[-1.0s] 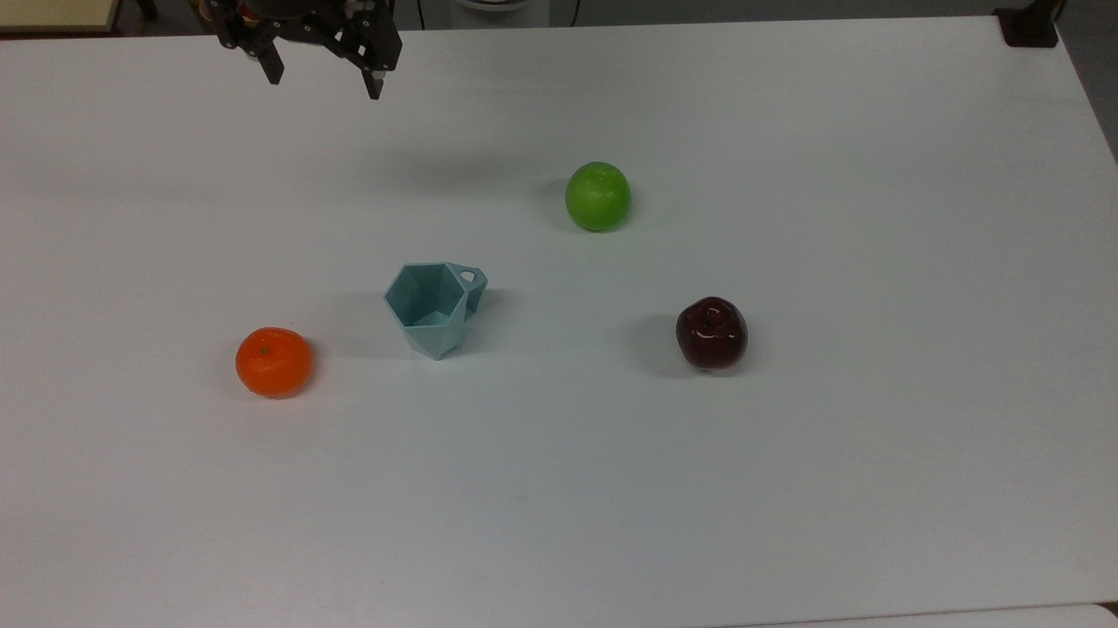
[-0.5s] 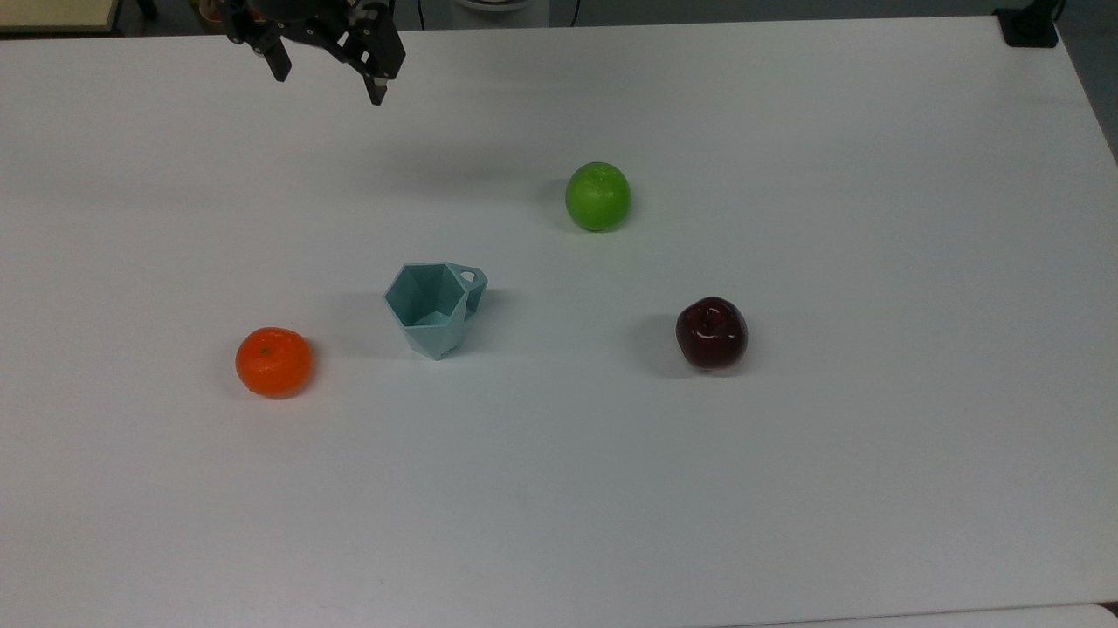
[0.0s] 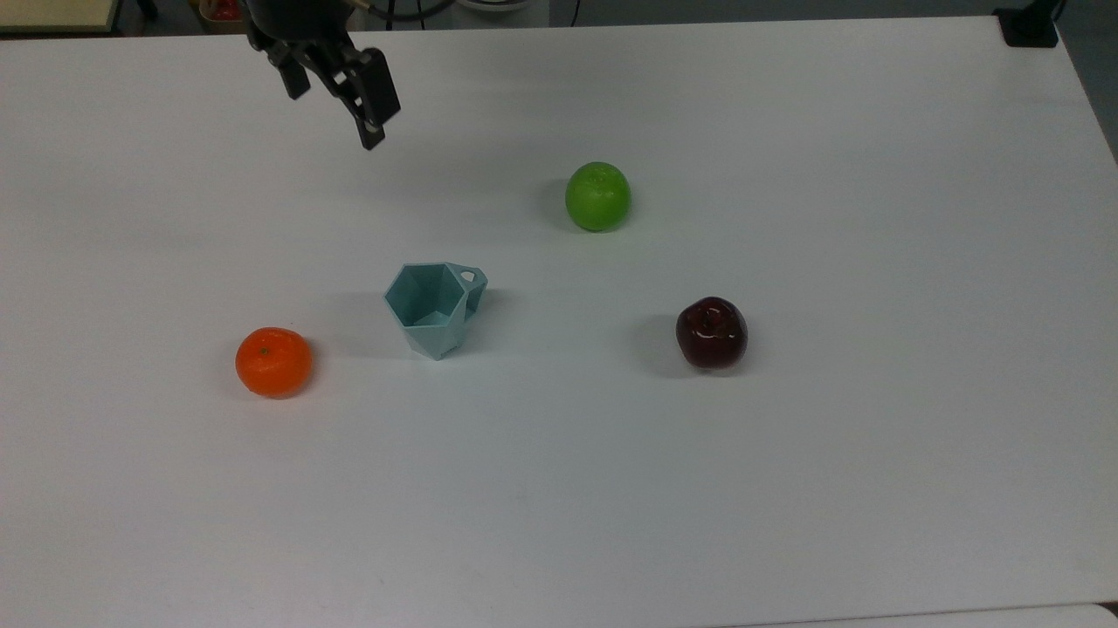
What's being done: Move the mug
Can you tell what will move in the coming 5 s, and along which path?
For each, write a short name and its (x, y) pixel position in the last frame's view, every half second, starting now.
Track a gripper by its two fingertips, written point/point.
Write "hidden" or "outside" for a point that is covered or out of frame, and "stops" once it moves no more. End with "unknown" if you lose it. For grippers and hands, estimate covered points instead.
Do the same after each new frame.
teal hexagonal mug: (435, 309) (435, 309) (435, 309) (435, 309) (434, 313) (428, 316) (421, 312) (384, 279) (372, 228) (377, 202) (385, 181)
gripper: (306, 98)/(372, 143) (417, 190)/(472, 241) (458, 247)/(507, 302) (455, 270)/(501, 324) (457, 286)/(485, 319) (460, 296)/(473, 312) (456, 295)/(469, 311) (418, 258)/(434, 272) (398, 207)/(416, 217) (398, 172)/(417, 180) (395, 152)/(415, 157)

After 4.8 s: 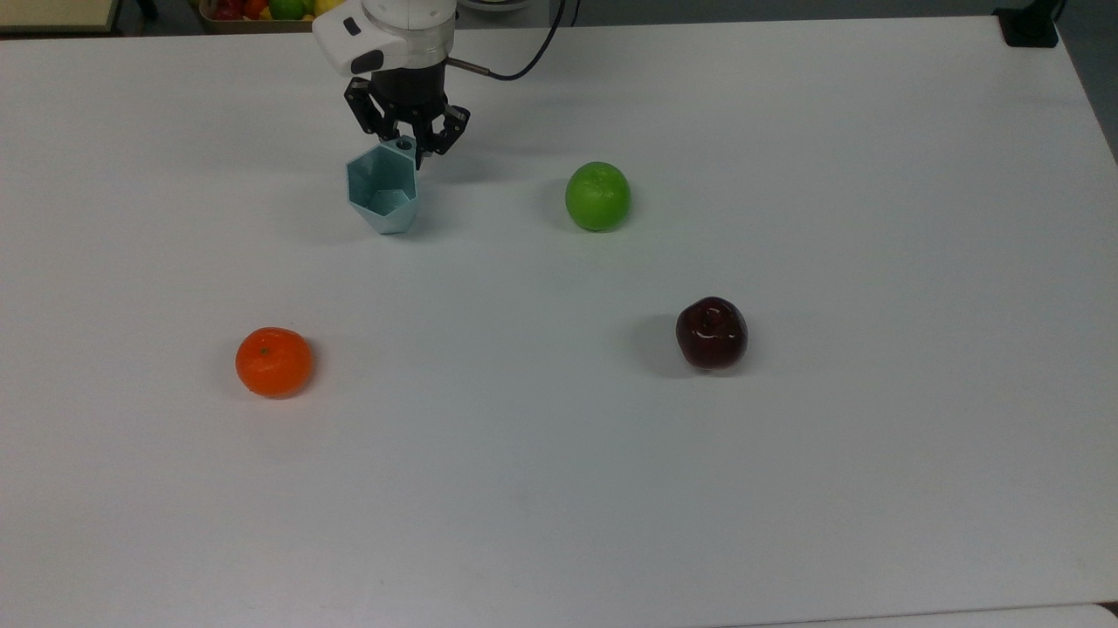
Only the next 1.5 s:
gripper: (396, 158)/(416, 164) (384, 133)/(430, 144) (372, 121)/(442, 137) (350, 74)/(429, 92)

